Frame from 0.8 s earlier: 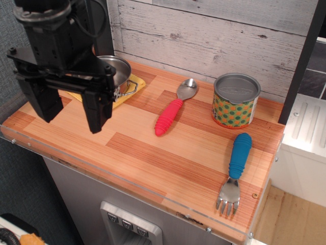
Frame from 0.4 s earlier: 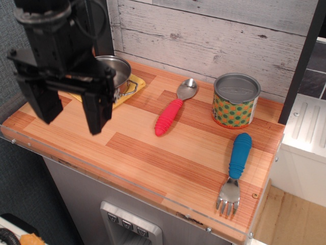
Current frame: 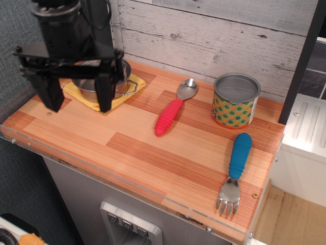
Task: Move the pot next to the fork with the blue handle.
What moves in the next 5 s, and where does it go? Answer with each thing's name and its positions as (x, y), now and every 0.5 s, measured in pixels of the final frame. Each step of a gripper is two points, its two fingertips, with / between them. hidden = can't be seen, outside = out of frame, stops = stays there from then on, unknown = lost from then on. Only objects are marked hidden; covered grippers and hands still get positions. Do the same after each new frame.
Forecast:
steel pot: (101, 79) (101, 79) (101, 79) (101, 79) (101, 79) (105, 75) (108, 71) (114, 59) (124, 54) (145, 77) (170, 109)
black robot gripper: (56, 111)/(105, 112) (61, 92)/(104, 76) (76, 87)/(110, 70) (78, 97)/(110, 81) (79, 108)/(107, 91) (83, 100)/(101, 89) (86, 92)/(95, 87) (90, 81)/(96, 78) (95, 77)/(102, 73) (111, 99)/(119, 95) (134, 129)/(142, 125)

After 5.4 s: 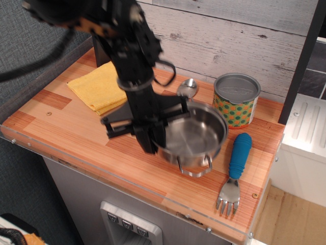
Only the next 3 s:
steel pot: (191, 134) (193, 147) (194, 154) (194, 156) stops
black robot gripper: (152, 153)/(161, 149) (156, 164)/(165, 161) (157, 172)/(167, 168) (150, 176)/(173, 169) (135, 169)/(176, 160) (111, 134)/(156, 133) (93, 109)/(139, 113)

